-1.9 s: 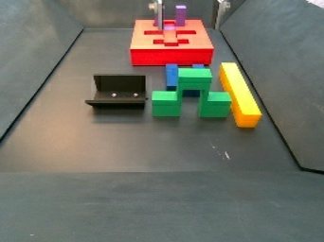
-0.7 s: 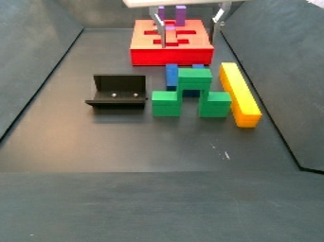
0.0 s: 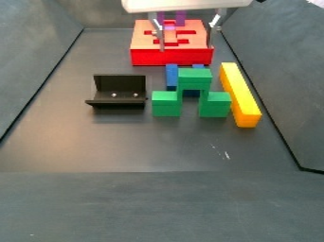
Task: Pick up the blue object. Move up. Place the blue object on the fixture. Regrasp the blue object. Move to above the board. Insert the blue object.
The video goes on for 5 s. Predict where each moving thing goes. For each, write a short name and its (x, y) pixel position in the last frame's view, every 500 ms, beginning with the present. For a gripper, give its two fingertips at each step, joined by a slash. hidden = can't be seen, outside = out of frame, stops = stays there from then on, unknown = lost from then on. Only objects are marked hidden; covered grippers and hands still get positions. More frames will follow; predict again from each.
blue U-shaped block: (185, 80) (185, 80) (185, 80) (185, 80) (185, 80) (185, 80) (187, 80) (189, 80) (190, 80) (192, 73) (186, 59)
gripper: (162, 48)/(205, 47) (158, 46)/(198, 43) (152, 50)/(186, 49) (151, 60)/(182, 59) (152, 65)/(182, 64) (153, 69)/(183, 69) (162, 69)/(176, 68) (165, 70)/(178, 69) (166, 70)/(179, 69) (166, 67)/(179, 67) (163, 50)/(178, 50)

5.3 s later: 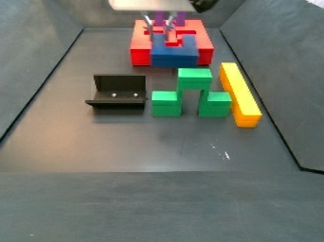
blue U-shaped block: (175, 51) (156, 45) (140, 38) (128, 31) (116, 28) (105, 30) (100, 41) (104, 57) (111, 68) (115, 72) (117, 75)
gripper: (151, 39)/(166, 40) (135, 29)/(150, 30) (120, 23)/(135, 25) (106, 12)/(121, 14) (91, 6)/(108, 8) (76, 8)/(95, 9) (68, 19)/(88, 21) (75, 39)/(94, 40) (84, 48)/(102, 49) (89, 57)/(107, 57) (90, 57)/(107, 58)

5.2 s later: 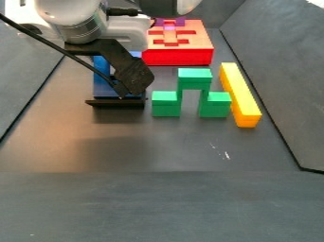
blue U-shaped block: (117, 76) (117, 78) (117, 78) (117, 78) (117, 78) (117, 78) (117, 78) (117, 78) (117, 78) (108, 78) (107, 76)
gripper: (91, 58)/(108, 58) (76, 49)/(115, 51) (62, 22)/(103, 22) (62, 15)/(102, 14) (65, 9)/(104, 9) (68, 10)/(106, 13) (69, 35)/(108, 37) (72, 50)/(110, 52) (74, 63)/(111, 66) (85, 68)/(101, 69) (83, 65)/(100, 66)

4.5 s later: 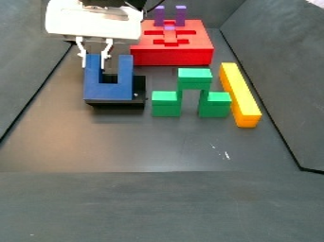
blue U-shaped block: (108, 78) (107, 76) (106, 73) (105, 71) hidden hidden hidden hidden hidden hidden (157, 2)
gripper: (85, 68)/(101, 69) (83, 65)/(100, 66) (85, 63)/(102, 65) (81, 61)/(98, 62) outside outside outside outside outside outside outside

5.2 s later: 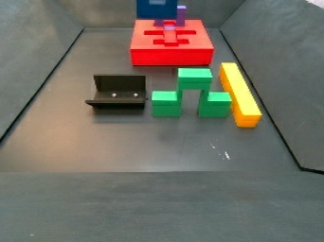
blue U-shaped block: (157, 2) (166, 11) (167, 15) (168, 19) (172, 19) (176, 19) (175, 21) (172, 25) (173, 27) (174, 31) (172, 37)
gripper: outside outside (146, 1)/(159, 4) (145, 5)/(159, 6) (154, 6)/(167, 7) (154, 5)/(168, 7) (154, 9)/(168, 10) (150, 14)/(164, 15) (155, 15)/(168, 17) (153, 22)/(166, 24) (152, 28)/(165, 29)

